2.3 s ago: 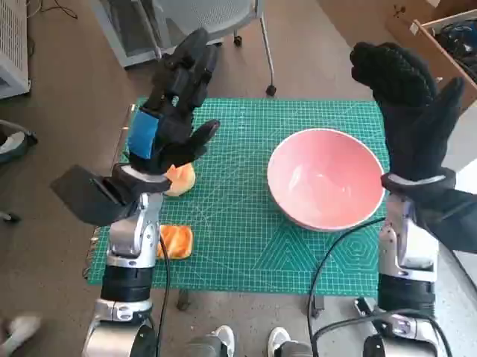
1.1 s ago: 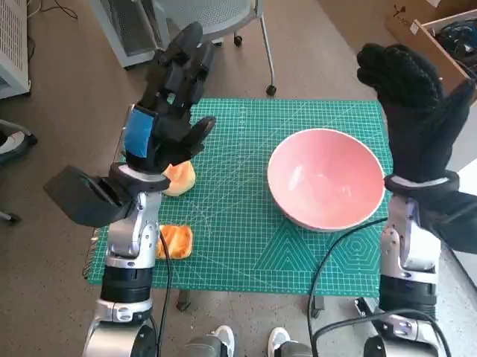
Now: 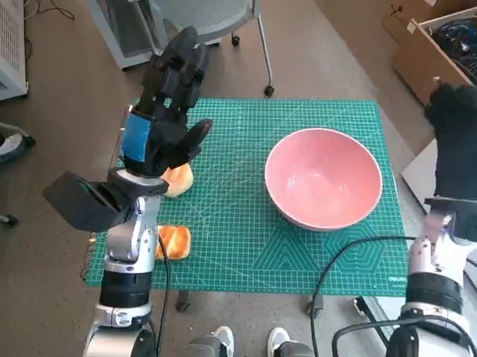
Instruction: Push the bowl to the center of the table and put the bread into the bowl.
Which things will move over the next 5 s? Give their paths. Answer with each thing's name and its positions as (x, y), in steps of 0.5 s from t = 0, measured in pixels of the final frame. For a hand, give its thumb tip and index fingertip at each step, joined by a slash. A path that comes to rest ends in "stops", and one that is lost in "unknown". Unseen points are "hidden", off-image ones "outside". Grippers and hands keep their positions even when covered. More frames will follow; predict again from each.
pink bowl: (325, 180) (325, 180) (305, 181) (275, 184) (268, 183) (262, 182) stops
left robot hand: (209, 122)/(193, 29) (208, 120)/(190, 28) (203, 120)/(185, 30) (195, 121)/(175, 28) (187, 125)/(166, 36) (178, 129)/(156, 44) (165, 153)/(152, 67) (151, 190)/(152, 100) (138, 239)/(157, 153) (142, 266)/(172, 190) (151, 269)/(179, 205)
right robot hand: (476, 123)/(443, 89) (476, 136)/(423, 111) (409, 135)/(373, 125) (367, 127)/(332, 122) (382, 110)/(344, 101) (398, 93)/(356, 80) (419, 83)/(360, 61) (444, 78)/(358, 44) (435, 75)/(347, 43) (429, 73)/(341, 44) (425, 75)/(338, 46)

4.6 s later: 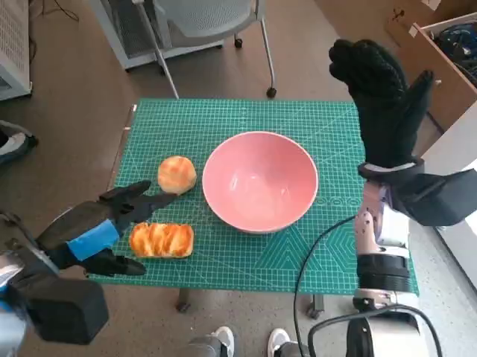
long striped bread: (160, 241) (160, 241) (161, 238) (162, 236) (161, 224) (176, 190) (220, 152) (242, 168) (259, 181) (252, 187) (247, 192)
left robot hand: (143, 270)/(175, 196) (153, 268)/(180, 207) (157, 261)/(184, 215) (158, 255)/(185, 219) (159, 242)/(185, 207) (173, 210)/(203, 170) (213, 173)/(250, 132) (233, 177)/(271, 135) (245, 180)/(284, 134) (227, 175)/(264, 116) (201, 164)/(235, 92)
right robot hand: (429, 73)/(341, 44) (424, 76)/(337, 47) (425, 78)/(337, 49) (428, 80)/(339, 51) (430, 82)/(341, 52) (429, 84)/(342, 54) (428, 86)/(342, 57) (439, 93)/(352, 60) (447, 99)/(359, 63) (443, 99)/(357, 64) (440, 99)/(354, 64)

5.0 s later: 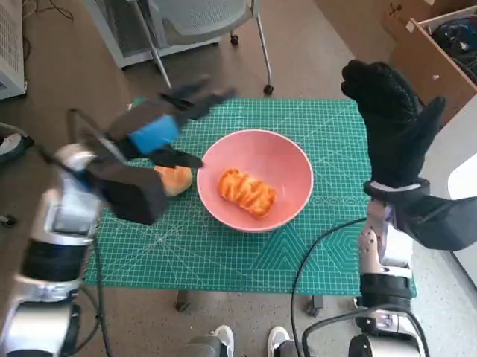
round bread bun: (176, 176) (176, 176) (176, 176) (176, 176) (176, 176) (176, 176) hidden hidden (186, 120) (236, 144) (254, 160)
left robot hand: (201, 164)/(235, 92) (163, 172)/(186, 99) (157, 184)/(183, 116) (162, 187)/(190, 128) (168, 189)/(196, 136) (174, 191)/(200, 149) (176, 185)/(198, 158) (173, 165)/(196, 140) (183, 142)/(212, 114) (235, 166)/(265, 141) (248, 182)/(288, 141)
right robot hand: (440, 99)/(354, 64) (435, 101)/(353, 67) (432, 94)/(350, 64) (434, 96)/(351, 65) (442, 96)/(357, 63) (450, 99)/(363, 64) (454, 102)/(365, 66) (452, 101)/(364, 66) (449, 103)/(362, 68) (449, 103)/(362, 68) (455, 109)/(366, 72)

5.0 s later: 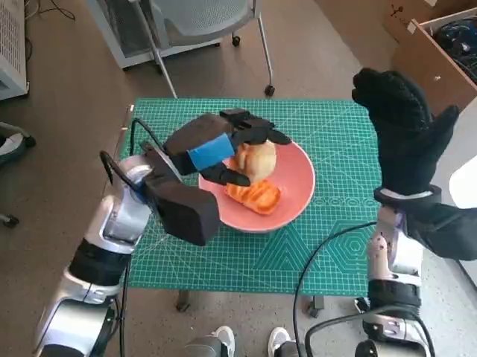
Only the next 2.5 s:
round bread bun: (254, 160) (270, 168) (279, 173) stops
left robot hand: (248, 182)/(288, 141) (258, 177)/(290, 111) (257, 167)/(278, 85) (239, 150)/(246, 65) (222, 134)/(214, 44) (212, 124)/(195, 32)
right robot hand: (455, 109)/(366, 72) (457, 109)/(368, 72) (461, 104)/(370, 67) (467, 93)/(371, 55) (473, 82)/(372, 44) (476, 75)/(373, 37)

